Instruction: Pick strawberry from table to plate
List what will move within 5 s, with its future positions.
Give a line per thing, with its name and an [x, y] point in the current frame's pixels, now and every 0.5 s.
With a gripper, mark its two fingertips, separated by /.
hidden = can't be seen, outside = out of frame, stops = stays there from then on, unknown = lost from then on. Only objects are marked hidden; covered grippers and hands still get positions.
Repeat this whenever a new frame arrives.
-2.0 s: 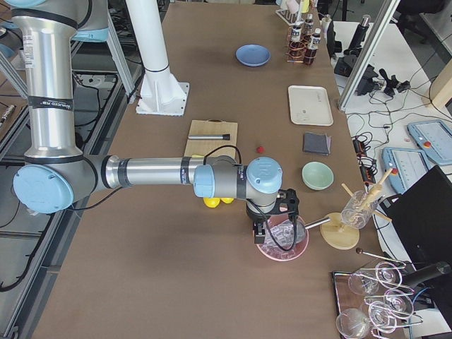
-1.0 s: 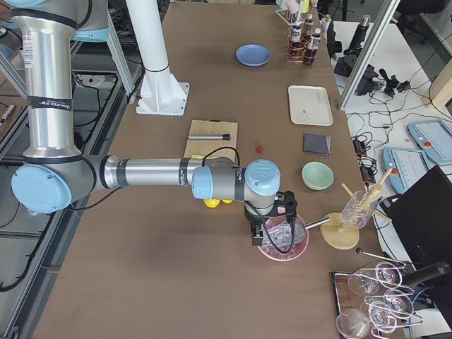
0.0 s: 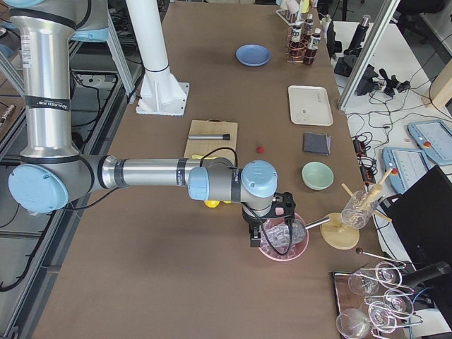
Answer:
robot's left gripper: outside outside outside outside outside outside outside outside/[253, 3] [254, 17]/[253, 20] [253, 34]/[252, 37] [253, 43]/[253, 47]
robot's right gripper: [253, 215]/[254, 241] [252, 214]/[252, 241] [250, 215]/[251, 241] [250, 214]/[250, 240] [250, 212]/[250, 238] [250, 210]/[251, 236] [251, 207]/[252, 233] [255, 195]/[258, 220] [265, 178]/[266, 201] [268, 165]/[269, 186] [267, 161]/[267, 181]

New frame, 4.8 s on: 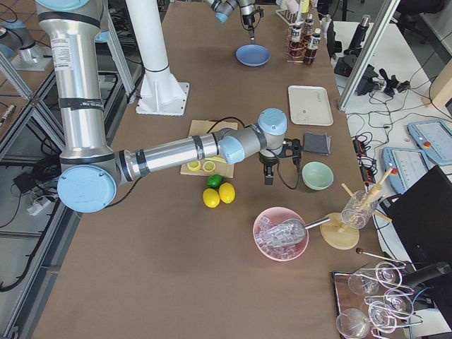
blue plate: [253, 55] [253, 56] [252, 56] [252, 57] [253, 63] [254, 69] [252, 77] [247, 85] [241, 93] [237, 100] [238, 101]
robot's left gripper: [253, 41]/[252, 45] [254, 45]/[254, 49] [254, 48]/[254, 50] [253, 50]/[253, 50] [257, 43]/[257, 43] [257, 53]/[257, 53] [247, 74]/[247, 74] [239, 84]/[239, 85] [236, 87]/[236, 87] [235, 84]/[236, 86] [234, 81]/[236, 85]
robot's right gripper: [267, 162]/[268, 182] [266, 161]/[266, 181] [266, 161]/[266, 180] [266, 161]/[266, 180] [266, 159]/[266, 179] [268, 151]/[269, 170] [268, 138]/[268, 155] [263, 135]/[263, 150] [260, 138]/[259, 153] [257, 139]/[257, 154] [262, 144]/[261, 159]

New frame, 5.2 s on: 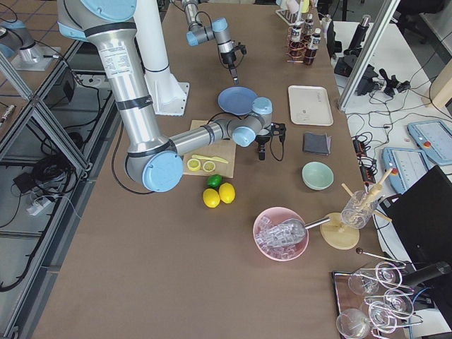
robot's left gripper: [234, 80]/[236, 85] [235, 80]/[237, 84] [235, 78]/[237, 83] [244, 65]/[244, 70] [251, 48]/[249, 55] [251, 40]/[249, 47] [245, 34]/[243, 40] [244, 32]/[242, 39] [244, 32]/[242, 39] [244, 33]/[242, 39] [246, 28]/[243, 35]
robot's right gripper: [262, 145]/[262, 159] [262, 142]/[261, 155] [262, 146]/[262, 151] [267, 130]/[267, 136] [261, 112]/[260, 117] [249, 101]/[249, 106] [239, 99]/[239, 103] [236, 99]/[236, 103] [235, 100]/[235, 104] [235, 95]/[236, 106] [245, 91]/[245, 103]

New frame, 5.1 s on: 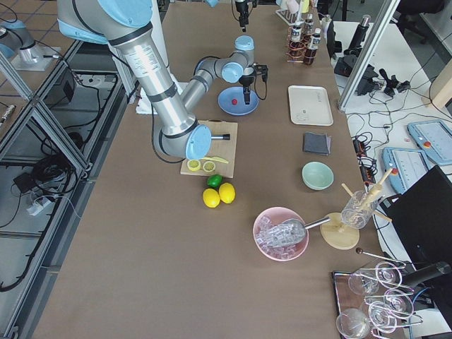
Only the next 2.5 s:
robot's left gripper: [246, 26]/[244, 33] [252, 7]/[248, 15] outside stops
robot's right gripper: [247, 92]/[247, 104] [262, 126]/[267, 140] [268, 174]/[274, 194] [267, 212]/[272, 237] [261, 223]/[264, 249] [260, 225]/[263, 252]

